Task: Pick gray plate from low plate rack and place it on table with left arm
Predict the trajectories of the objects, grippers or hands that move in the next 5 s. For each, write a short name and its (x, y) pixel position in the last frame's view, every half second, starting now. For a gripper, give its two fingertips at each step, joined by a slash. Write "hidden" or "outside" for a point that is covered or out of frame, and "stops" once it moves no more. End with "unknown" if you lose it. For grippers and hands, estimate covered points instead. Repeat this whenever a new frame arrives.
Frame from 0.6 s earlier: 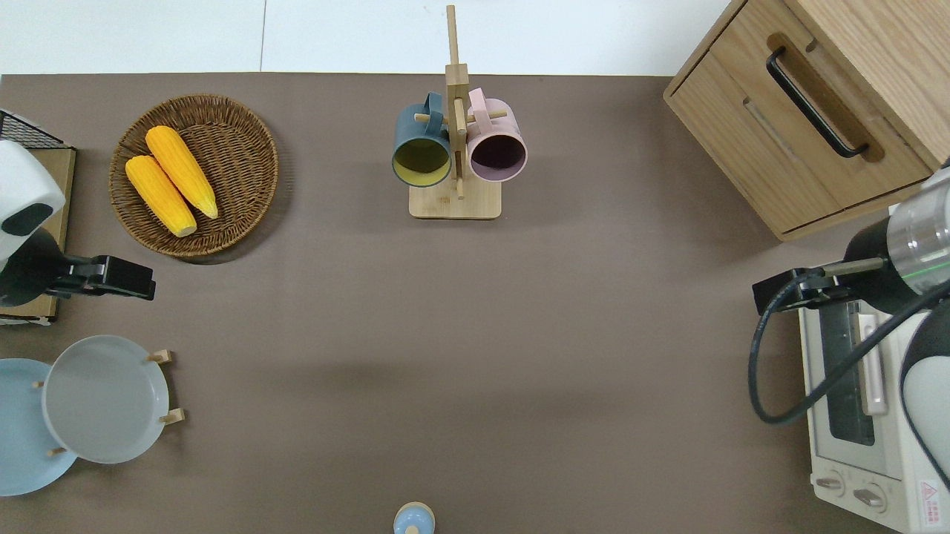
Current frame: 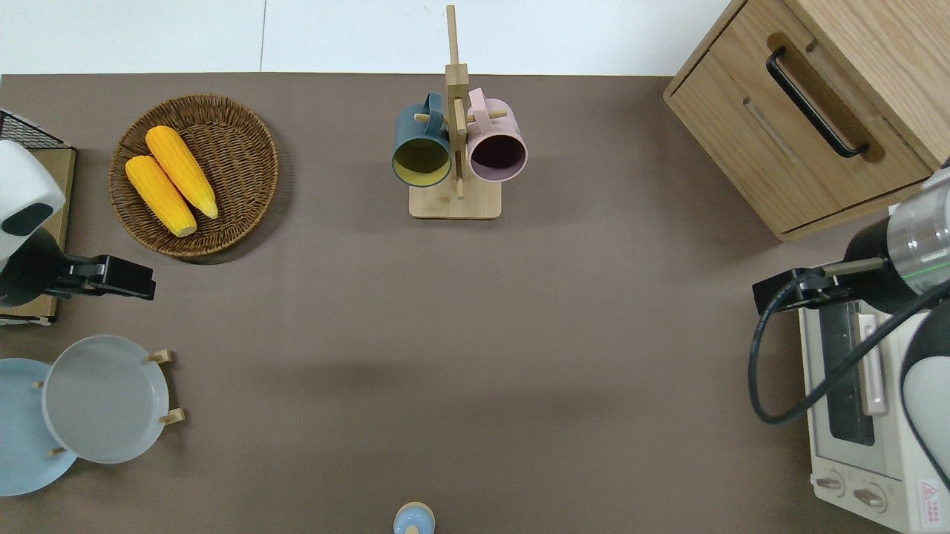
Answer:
left gripper: (151, 279)/(154, 291) (149, 297)/(152, 308) (146, 315)/(150, 326) (144, 334)/(148, 344) (143, 355)/(146, 362) (107, 361)/(110, 369) (65, 371)/(69, 380) (72, 385)/(74, 392) (89, 392)/(89, 398) stops

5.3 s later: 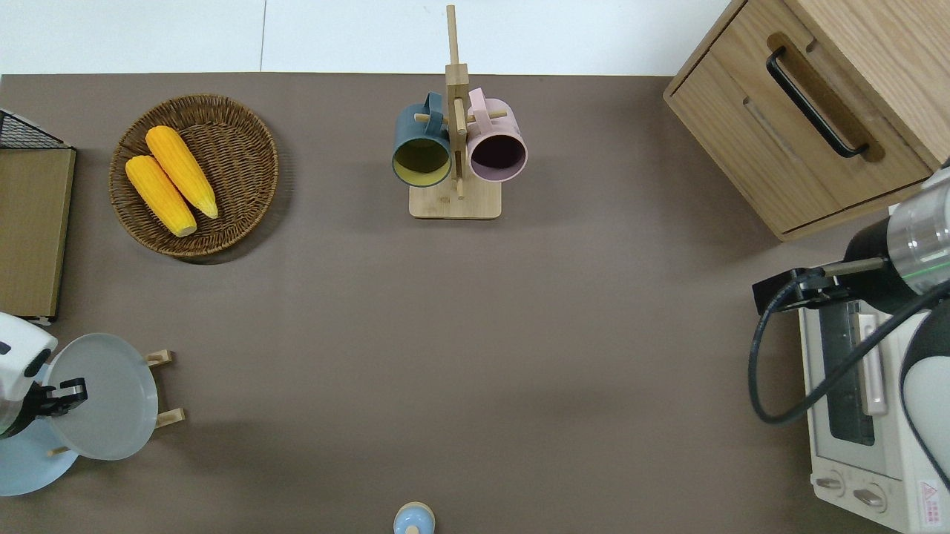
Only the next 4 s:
gray plate: (99, 396) (81, 395) (165, 376) (221, 365) (253, 371) (277, 386) (285, 387) (290, 386) (294, 384)
left gripper: (85, 389)/(79, 396) (47, 384)/(43, 393) (123, 377)/(120, 383) (178, 367)/(175, 372) (214, 369)/(209, 372) (241, 383)/(237, 384) (243, 378)/(239, 380) (240, 368)/(235, 370) (236, 359)/(232, 360)

